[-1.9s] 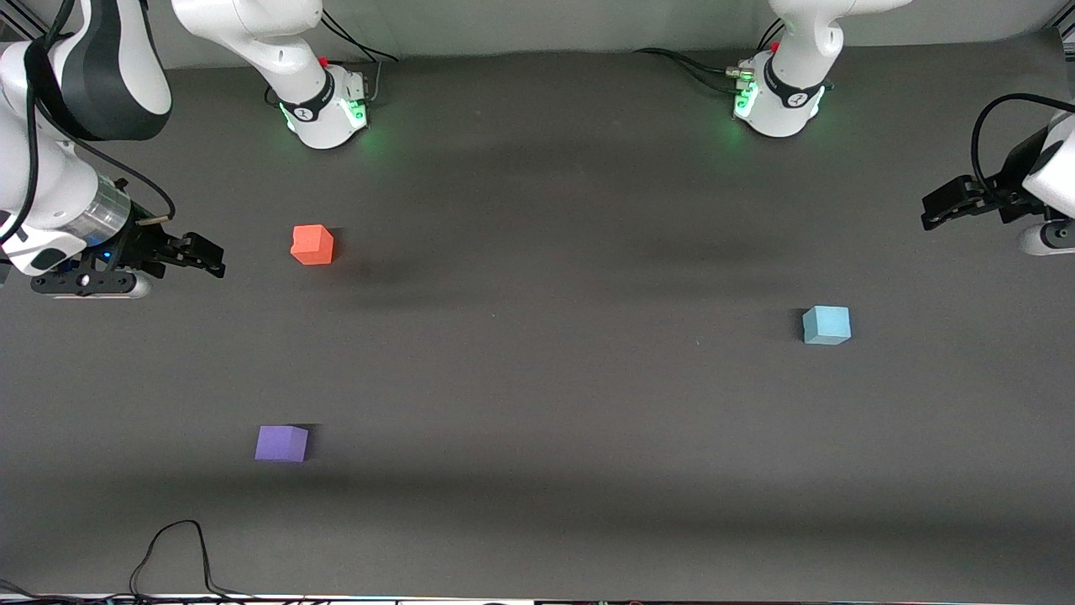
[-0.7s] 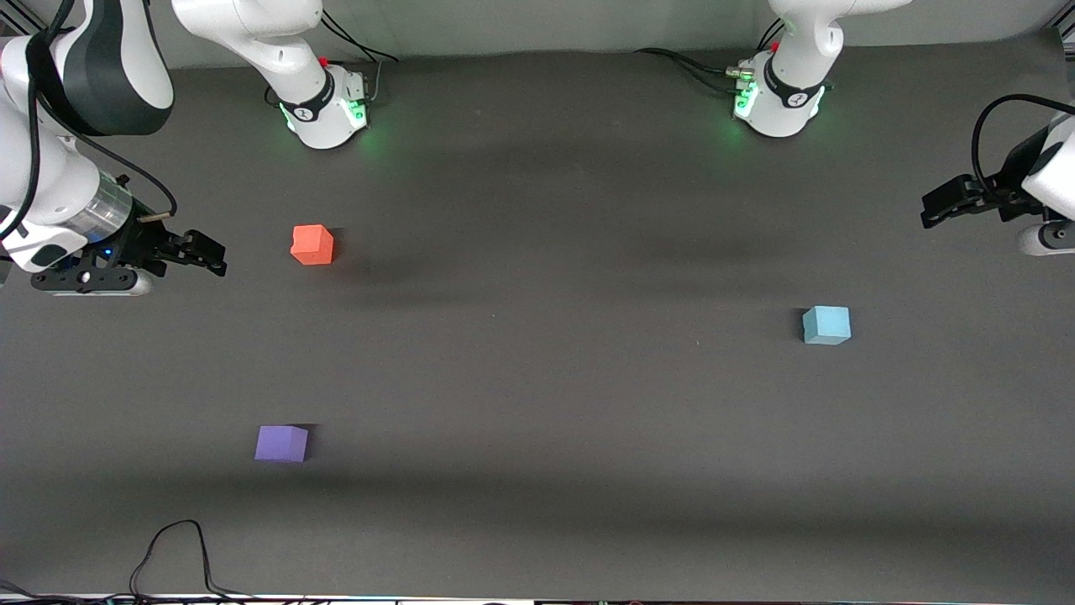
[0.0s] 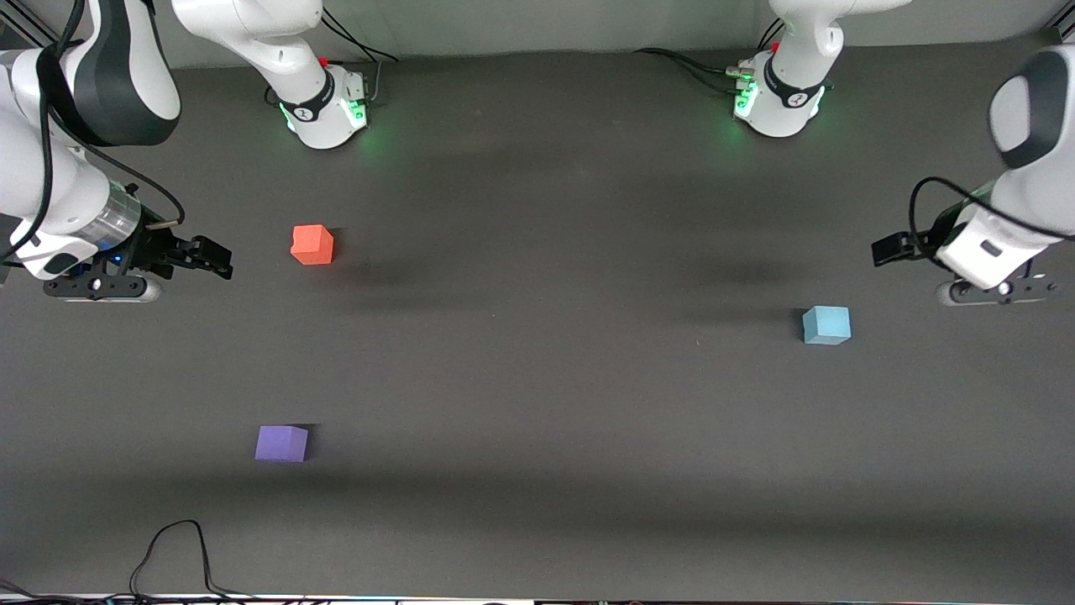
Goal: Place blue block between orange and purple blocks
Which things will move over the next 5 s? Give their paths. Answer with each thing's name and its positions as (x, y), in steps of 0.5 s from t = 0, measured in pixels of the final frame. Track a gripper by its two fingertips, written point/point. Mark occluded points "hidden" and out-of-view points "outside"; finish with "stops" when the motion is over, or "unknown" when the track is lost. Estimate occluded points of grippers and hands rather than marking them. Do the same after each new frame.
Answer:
robot's left gripper: (878, 261)/(937, 257) (843, 301)/(892, 300) (813, 315)/(858, 315) (808, 316)/(851, 315) (810, 318)/(841, 317) (827, 319)/(833, 319) (837, 310)/(872, 309) (896, 261)/(955, 257) (840, 299)/(892, 295) (798, 324)/(842, 320) (787, 325)/(830, 322)
robot's right gripper: (174, 274)/(228, 274) (178, 271)/(232, 271) (182, 269)/(236, 268) (168, 262)/(223, 263) (159, 258)/(213, 260) stops

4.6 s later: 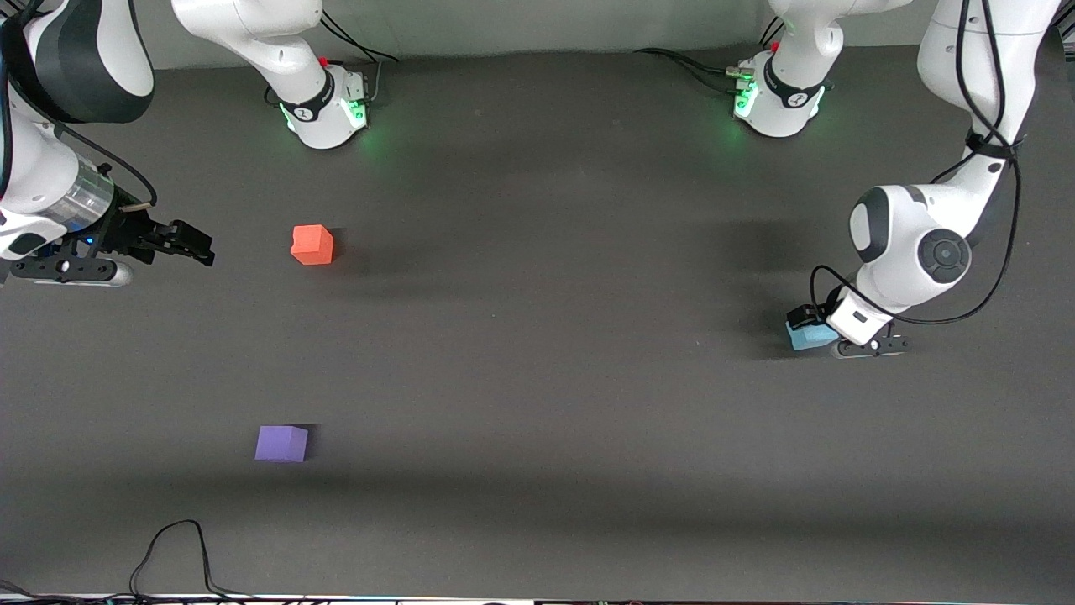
light blue block: (811, 329) (819, 325) (827, 320) (847, 292) (888, 224) (695, 222) (551, 251) (513, 281) (514, 294) stops
robot's left gripper: (794, 326)/(837, 322) (787, 325)/(829, 322) (793, 328)/(821, 326) (838, 283)/(869, 281) (889, 204)/(928, 202) (681, 205)/(718, 199) (499, 244)/(529, 238) (495, 275)/(520, 269) (493, 290)/(523, 283) (499, 300)/(545, 287) (616, 306)/(674, 291)
robot's right gripper: (155, 259)/(210, 261) (154, 259)/(209, 261) (147, 259)/(202, 262) (134, 256)/(189, 260) (114, 242)/(172, 245) (114, 250)/(170, 252) (118, 260)/(174, 262) (127, 268)/(182, 271) (129, 269)/(184, 272) (163, 267)/(219, 270) (322, 242)/(379, 244)

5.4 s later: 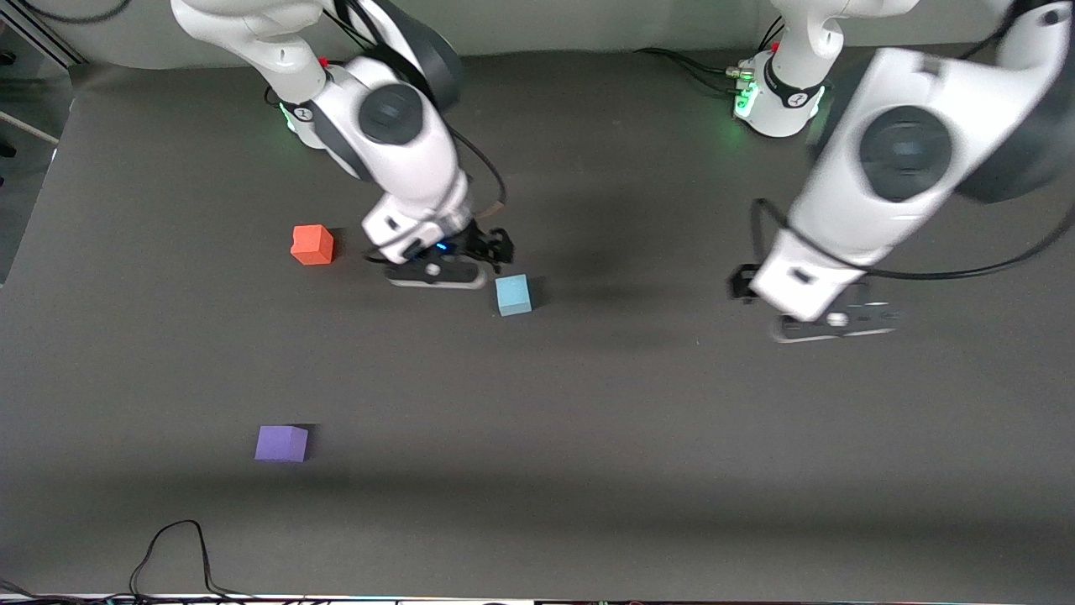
light blue block: (514, 294) (514, 294) (513, 296) (513, 300) (481, 319) (361, 336) (300, 331) stops
robot's left gripper: (750, 298)/(816, 289) (878, 267)/(950, 263) (920, 268)/(989, 265) (908, 267)/(977, 267) (894, 263)/(965, 265) (907, 254)/(981, 255) (904, 253)/(978, 255) stops
robot's right gripper: (441, 267)/(495, 269) (496, 293)/(541, 293) (492, 290)/(535, 289) (497, 297)/(524, 297) (466, 316)/(494, 320) (345, 335)/(373, 340) (287, 327)/(312, 333) (292, 326)/(316, 332) (293, 326)/(316, 332) (274, 328)/(314, 336) (231, 327)/(276, 338)

